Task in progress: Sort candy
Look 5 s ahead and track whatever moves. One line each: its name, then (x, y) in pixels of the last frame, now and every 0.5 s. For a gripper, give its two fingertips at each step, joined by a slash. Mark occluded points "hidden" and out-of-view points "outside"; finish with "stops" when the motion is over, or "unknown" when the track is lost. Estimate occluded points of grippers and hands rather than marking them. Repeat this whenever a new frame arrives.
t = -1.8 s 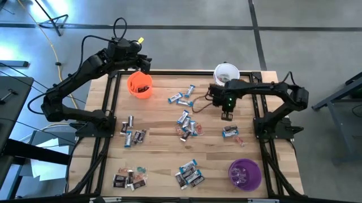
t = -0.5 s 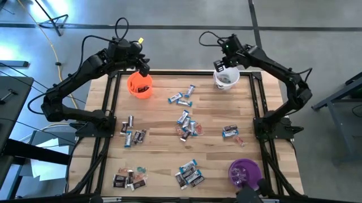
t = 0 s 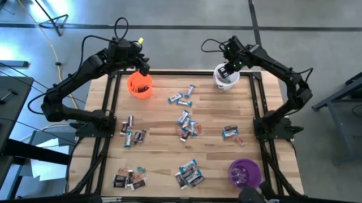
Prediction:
robot's left gripper: (144, 56)/(148, 59) (143, 58)/(147, 62) (143, 60)/(146, 63) (143, 60)/(147, 63) (146, 63)/(150, 65) (152, 66)/(156, 69) stops
robot's right gripper: (227, 70)/(230, 69) (236, 94)/(239, 92) (234, 112)/(238, 110) (239, 131)/(243, 128) (254, 139)/(257, 135) (246, 138)/(249, 135) (243, 142)/(246, 140) (242, 144)/(244, 142) (240, 143)/(242, 141) (235, 143)/(237, 141) (237, 144)/(237, 144)

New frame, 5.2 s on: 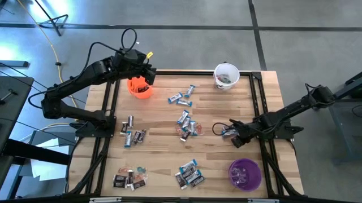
pink candy in clear wrapper: (237, 139) hidden (231, 111) (233, 85) hidden hidden (235, 56) (232, 58) (230, 60) hidden hidden
robot's left gripper: (152, 66)/(156, 69) (152, 66)/(156, 69) (151, 65)/(155, 68) (149, 61)/(152, 65) (147, 56)/(151, 60) (146, 49)/(150, 52) (142, 45)/(147, 49) stops
robot's right gripper: (235, 145)/(235, 145) (234, 138)/(234, 138) (229, 109)/(229, 109) (231, 80)/(231, 80) (231, 70)/(231, 70) (232, 62)/(232, 61) (229, 60)/(232, 60) (226, 64)/(230, 62) (227, 65)/(230, 63) (229, 70)/(232, 68) (228, 73)/(233, 68)

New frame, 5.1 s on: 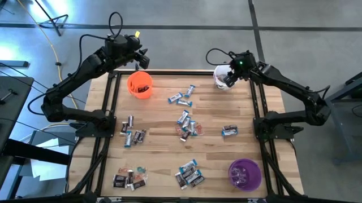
robot's left gripper: (142, 46)/(147, 49) (142, 46)/(147, 49) (140, 52)/(145, 56) (139, 60)/(143, 64) (142, 63)/(146, 66) (146, 68)/(149, 72) (138, 66)/(141, 70) (133, 65)/(136, 69) (130, 64)/(133, 68) (129, 63)/(132, 67) (127, 60)/(130, 65)
robot's right gripper: (228, 73)/(233, 68) (229, 77)/(233, 71) (217, 87)/(222, 86) (212, 119)/(217, 118) (201, 130)/(206, 127) (204, 131)/(209, 128) (200, 131)/(206, 129) (197, 132)/(202, 128) (198, 132)/(203, 129) (201, 131)/(202, 131) (204, 113)/(204, 112)

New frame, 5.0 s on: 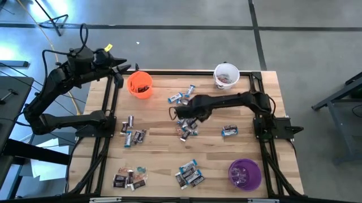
robot's left gripper: (127, 60)/(130, 65) (124, 57)/(128, 62) (120, 50)/(125, 55) (122, 43)/(127, 47) (123, 42)/(128, 46) (123, 40)/(128, 43) (123, 40)/(128, 43) (122, 39)/(127, 42) (122, 39)/(127, 42) (123, 43)/(128, 46) (116, 52)/(121, 56)
robot's right gripper: (204, 113)/(204, 112) (199, 82)/(200, 82) (216, 59)/(216, 58) (225, 53)/(225, 52) (223, 55)/(223, 54) (223, 55)/(224, 54) (229, 69)/(230, 68) (227, 77)/(228, 76) (228, 77)/(232, 74) (211, 88)/(215, 85) (194, 113)/(198, 111)

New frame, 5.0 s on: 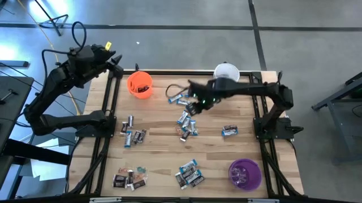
robot's left gripper: (116, 52)/(121, 56) (113, 59)/(117, 62) (117, 64)/(120, 66) stops
robot's right gripper: (194, 113)/(198, 111) (186, 126)/(190, 123) (181, 126)/(184, 123) (180, 131)/(184, 128) (179, 133)/(183, 130) (177, 134)/(180, 131) (178, 134)/(180, 132) (179, 134)/(179, 134) (179, 130)/(179, 130) (179, 122)/(179, 122) (183, 103)/(183, 103)

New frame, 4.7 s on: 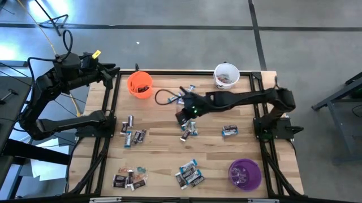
red candy in clear wrapper: hidden hidden (191, 82) (213, 50) (224, 47) (235, 45) (240, 43) (234, 52) (225, 78) hidden hidden
robot's left gripper: (117, 65)/(120, 68) (115, 64)/(119, 67) (113, 60)/(118, 63) (115, 52)/(120, 56) (120, 46)/(125, 49) (125, 42)/(130, 44) (128, 42)/(133, 45) (128, 42)/(133, 45) (130, 46)/(135, 48) (136, 70)/(139, 73) (128, 93)/(130, 97)
robot's right gripper: (180, 114)/(180, 114) (185, 98)/(185, 98) (187, 85)/(187, 85) (211, 56)/(211, 56) (234, 52)/(234, 52) (238, 52)/(238, 52) (238, 54)/(238, 54) (234, 56)/(236, 55) (233, 61)/(237, 59) (222, 81)/(225, 80) (217, 94)/(221, 92)

